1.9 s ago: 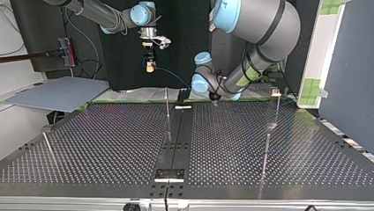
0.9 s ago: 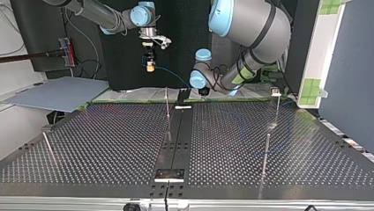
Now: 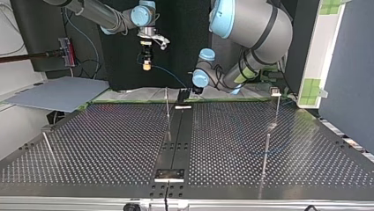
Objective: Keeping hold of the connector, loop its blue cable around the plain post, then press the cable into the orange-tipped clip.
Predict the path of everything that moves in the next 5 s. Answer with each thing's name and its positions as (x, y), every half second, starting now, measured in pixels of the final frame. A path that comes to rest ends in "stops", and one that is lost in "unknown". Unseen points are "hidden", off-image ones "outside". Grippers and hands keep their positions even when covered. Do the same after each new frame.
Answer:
robot's left gripper: (196, 95) (192, 91) (186, 92) (182, 88) (178, 85) (180, 87) (183, 91) (180, 91) stops
robot's right gripper: (148, 66) (146, 66) (146, 66) (145, 67) (145, 67) (145, 67) (145, 67) (143, 69) (138, 73) (139, 76) (140, 79)

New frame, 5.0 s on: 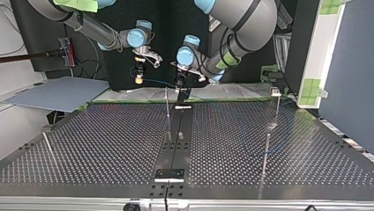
blue cable with connector: (225, 111) (225, 111) (224, 112) (223, 115) (222, 120) (221, 121) (221, 120) (222, 115) stops
robot's left gripper: (177, 91) (178, 95) (178, 96) (178, 104) (184, 115) (185, 115) (185, 110) (186, 104) (176, 89) (171, 71) (169, 77)
robot's right gripper: (140, 79) (141, 81) (137, 87) (134, 93) (129, 101) (125, 102) stops

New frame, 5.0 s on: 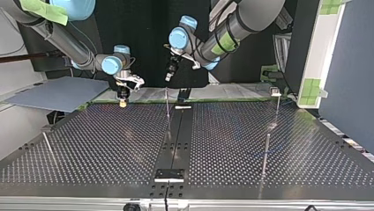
robot's left gripper: (169, 77) (169, 81) (171, 80) (167, 86) (171, 84) (171, 84) (170, 84) (172, 83) (172, 80) (176, 77) (180, 72)

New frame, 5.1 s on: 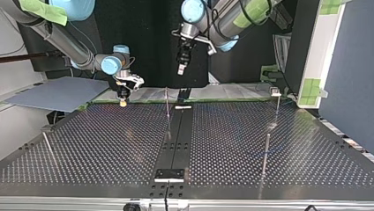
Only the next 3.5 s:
robot's left gripper: (181, 71) (187, 62) (195, 54) (203, 45) stops
robot's right gripper: (125, 102) (126, 102) (125, 101) (121, 106) (117, 109) stops

